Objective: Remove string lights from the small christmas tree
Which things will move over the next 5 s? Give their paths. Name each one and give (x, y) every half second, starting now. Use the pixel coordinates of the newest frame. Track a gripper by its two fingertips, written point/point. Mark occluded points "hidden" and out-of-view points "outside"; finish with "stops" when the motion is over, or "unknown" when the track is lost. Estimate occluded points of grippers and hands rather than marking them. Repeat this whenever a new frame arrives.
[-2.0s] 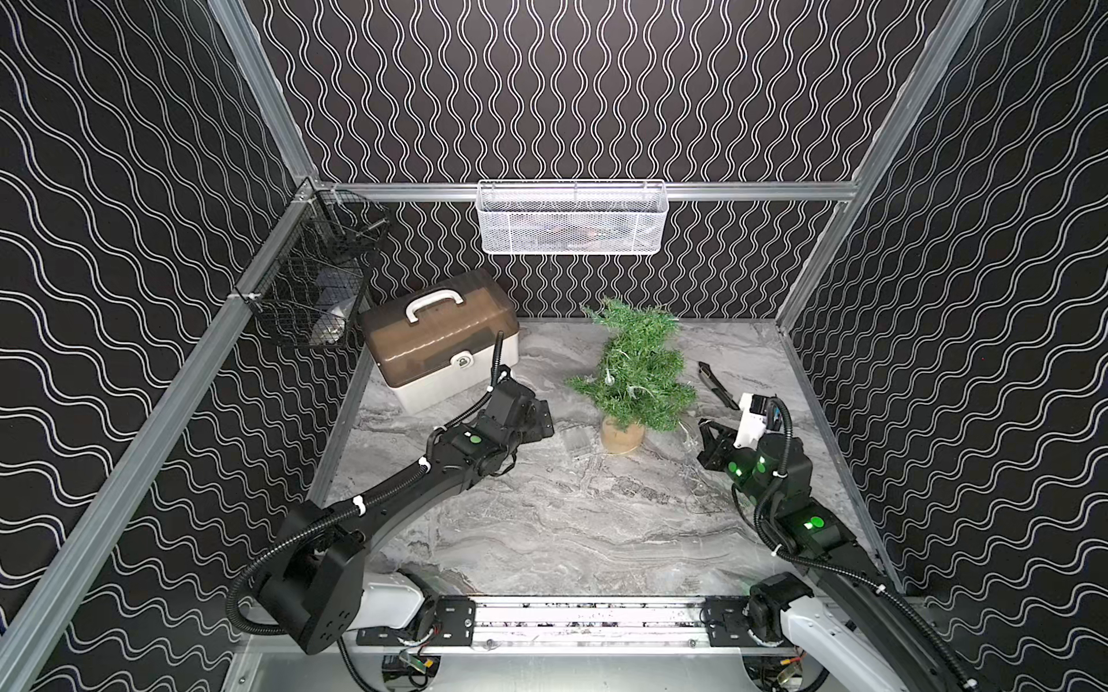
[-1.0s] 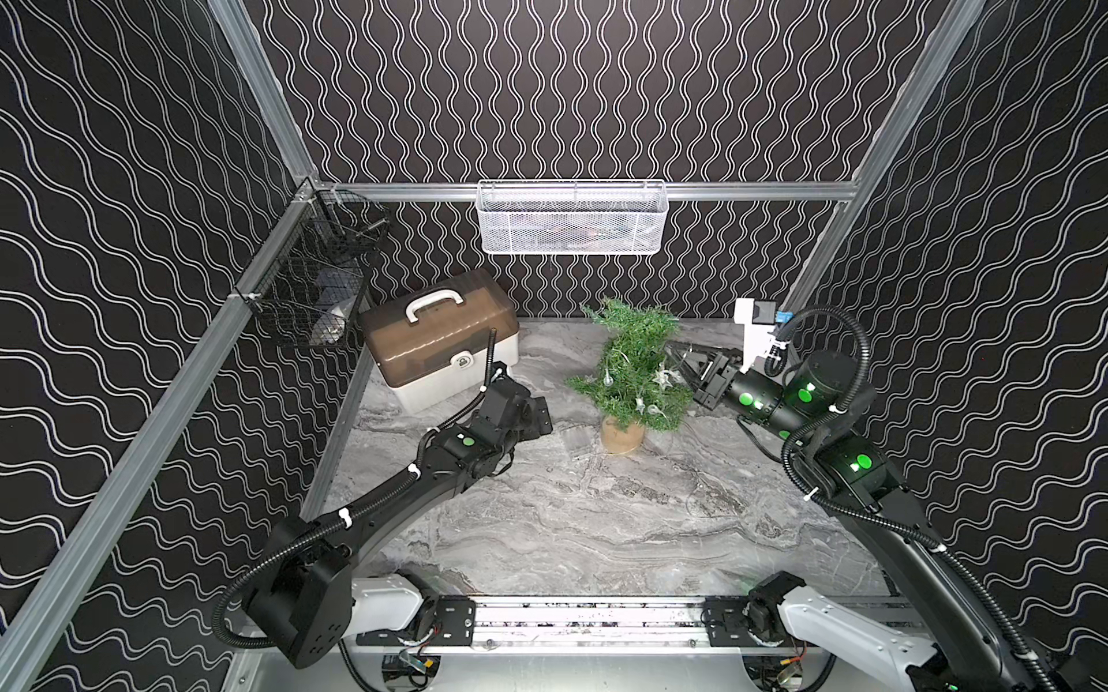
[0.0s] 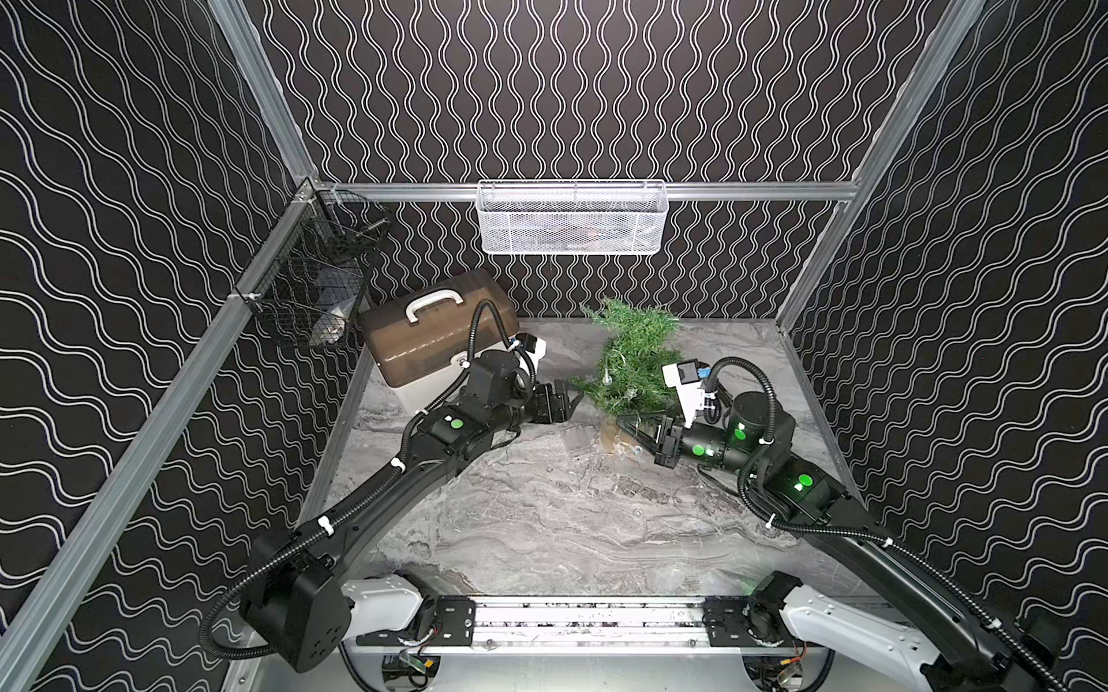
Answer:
star string lights: (615, 439) (618, 447) (620, 450) (620, 450) (609, 436) (591, 426) (554, 425) (541, 422) (545, 401) (549, 380) (550, 389)
robot's left gripper: (553, 392)/(583, 392) (588, 398)/(612, 405) (603, 409)/(623, 418) (622, 417)/(629, 420) (627, 397)/(627, 397) (603, 370)/(604, 370) (520, 366)/(521, 366) (493, 351)/(493, 350) (515, 301)/(516, 301) (529, 261)/(530, 260) (525, 286)/(526, 286)
robot's right gripper: (618, 421)/(619, 420) (636, 450)/(637, 449) (635, 443)/(635, 443) (633, 443)/(634, 443) (628, 444)/(634, 442) (628, 444)/(636, 441) (634, 439)/(643, 437) (658, 428)/(669, 428) (670, 429)/(681, 430) stops

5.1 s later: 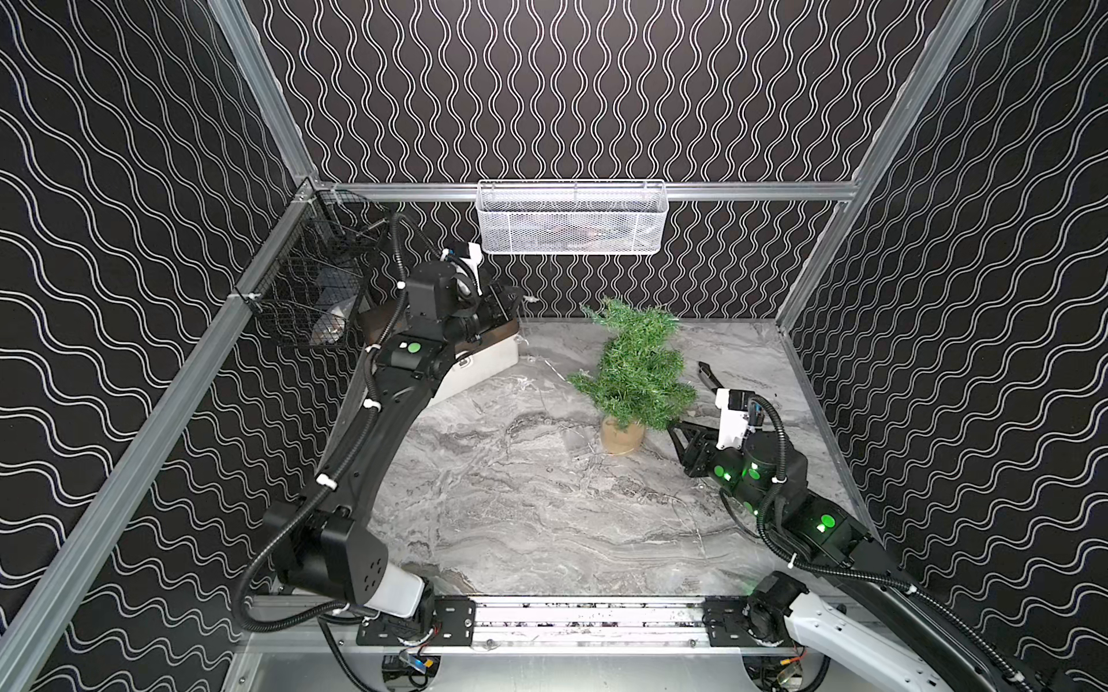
star string lights: (551, 391) (540, 422) (535, 426) (530, 431) (529, 433) (531, 435) (529, 436) (525, 436) (530, 440) stops
robot's left gripper: (521, 292)/(522, 291) (495, 356)/(496, 356) (467, 347)/(468, 347) (474, 349)/(474, 349) (472, 353)/(473, 352) (472, 355)/(473, 354) (474, 357)/(475, 357) (471, 354)/(472, 354) (474, 341)/(475, 341) (475, 356)/(476, 356) (478, 325)/(479, 324)
robot's right gripper: (670, 424)/(681, 425) (659, 453)/(671, 454) (656, 491)/(672, 497) (638, 490)/(654, 496) (564, 499)/(577, 499) (604, 491)/(622, 490) (612, 506)/(630, 507) (533, 495)/(547, 492) (611, 490)/(625, 489) (589, 477)/(603, 483) (593, 450)/(606, 457)

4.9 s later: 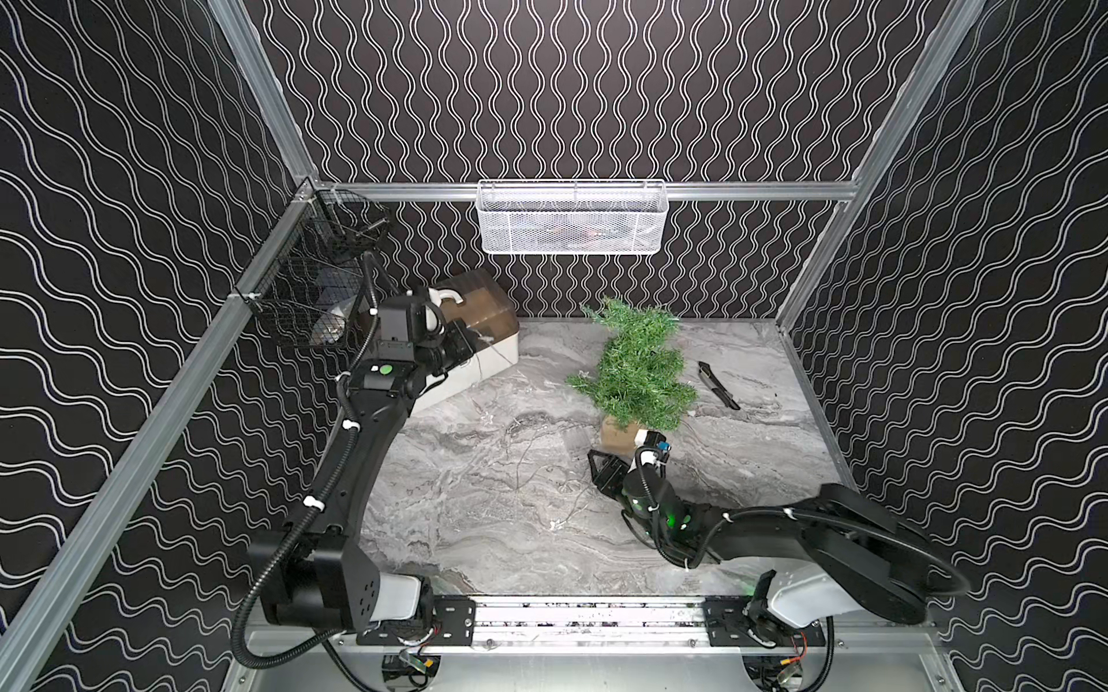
star string lights: (535, 438) (545, 422) (554, 412) (557, 412) (556, 415) (549, 429) (540, 442) stops
robot's left gripper: (477, 336)/(478, 335) (506, 262)/(506, 261) (547, 233)/(547, 232) (557, 232)/(558, 231) (547, 242)/(548, 242) (497, 295)/(498, 294) (493, 342)/(494, 342) stops
robot's right gripper: (591, 453)/(604, 461) (632, 433)/(649, 434) (661, 359)/(681, 361) (628, 280)/(650, 276) (667, 317)/(688, 316) (691, 410)/(710, 415) (649, 481)/(660, 491) (603, 458)/(610, 468) (605, 442)/(609, 453) (613, 452)/(613, 453) (650, 456)/(652, 467)

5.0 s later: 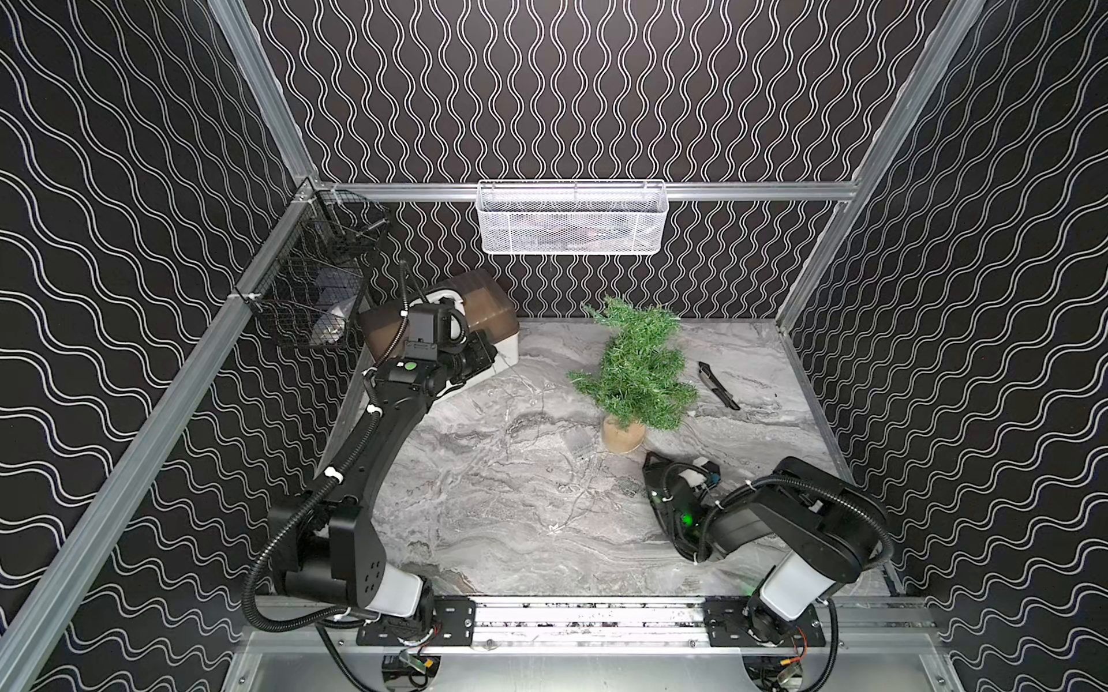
robot's left gripper: (495, 350)/(496, 350) (496, 361)/(497, 360) (495, 360)/(496, 360) (496, 360)/(497, 359) (497, 360)/(497, 359) (497, 360)/(498, 360) (499, 361)/(500, 361) (500, 360)/(501, 360) (492, 356)/(493, 356) (488, 360)/(489, 359) (511, 370)/(511, 369)
robot's right gripper: (650, 456)/(652, 467) (648, 449)/(653, 459) (659, 423)/(662, 432) (643, 400)/(647, 408) (637, 401)/(641, 408) (638, 401)/(642, 408) (635, 404)/(640, 411) (637, 407)/(637, 408) (659, 405)/(660, 406) (675, 405)/(675, 406) (659, 415)/(663, 422)

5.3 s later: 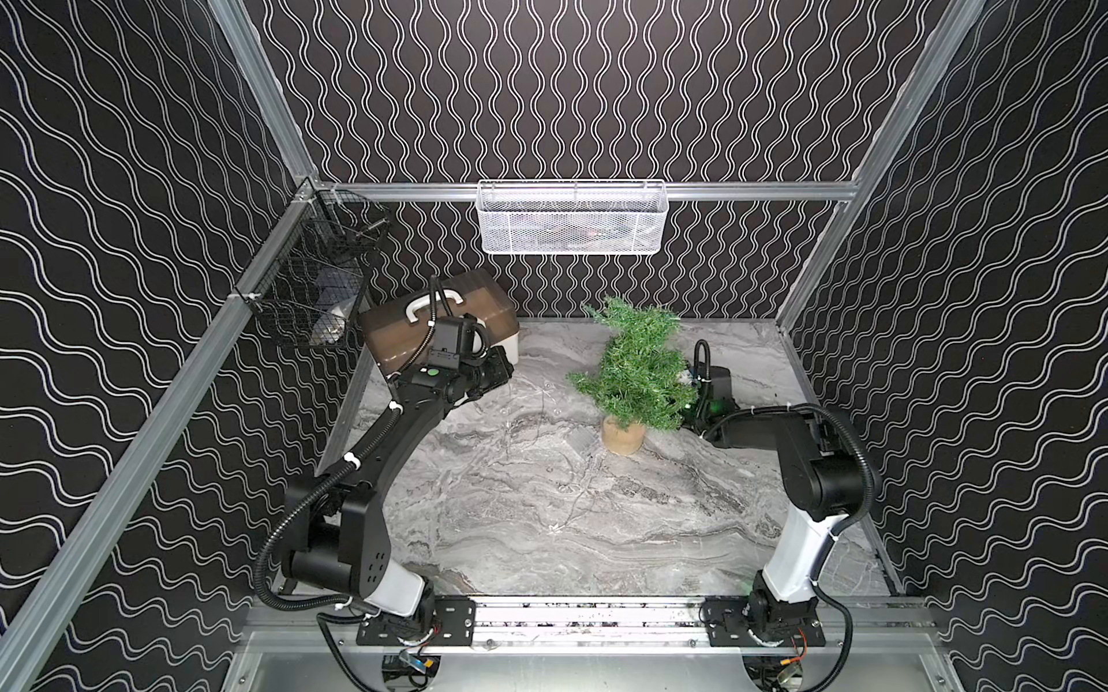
star string lights: (542, 445) (542, 445) (542, 445) (542, 445) (543, 444) (544, 442) (546, 431) (551, 417) stops
robot's left gripper: (512, 367)/(513, 367) (511, 366)/(512, 366) (509, 368)/(509, 368) (507, 367)/(508, 367) (507, 361)/(508, 361) (511, 353)/(512, 353) (515, 312)/(516, 311) (520, 253)/(520, 252) (529, 240)/(530, 239) (553, 231)/(554, 230) (546, 247)/(546, 247)
robot's right gripper: (634, 397)/(640, 404) (624, 395)/(631, 401) (637, 401)/(638, 402) (660, 409)/(661, 409) (664, 434)/(664, 435) (691, 419)/(692, 420) (708, 377)/(709, 378) (714, 360)/(715, 360) (721, 343)/(722, 343) (713, 348)/(720, 355) (700, 407)/(709, 417)

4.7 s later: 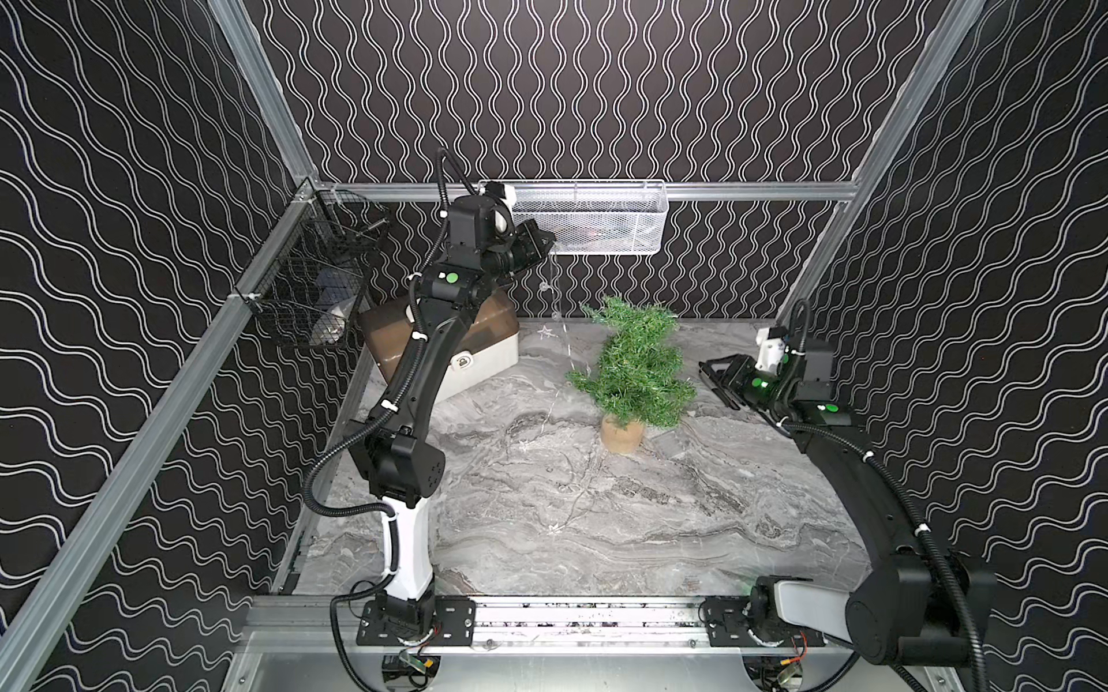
star string lights: (559, 410) (554, 417) (552, 420) (547, 419) (523, 410) (505, 420) (511, 429) (530, 450) (540, 458) (547, 457) (547, 452)
robot's left gripper: (553, 236)/(554, 236) (536, 258)/(537, 258) (531, 274)/(532, 274) (511, 275)/(512, 274) (427, 279)/(428, 279) (393, 284)/(394, 283) (432, 288)/(433, 287) (486, 360)/(489, 360) (514, 414)/(539, 417) (554, 396)/(570, 404) (564, 379)/(565, 379)
robot's right gripper: (707, 363)/(716, 372) (695, 429)/(705, 440) (660, 456)/(668, 467) (663, 405)/(667, 413) (627, 391)/(631, 397) (658, 392)/(663, 400) (675, 393)/(681, 401) (681, 401)/(688, 408) (684, 411)/(691, 418) stops

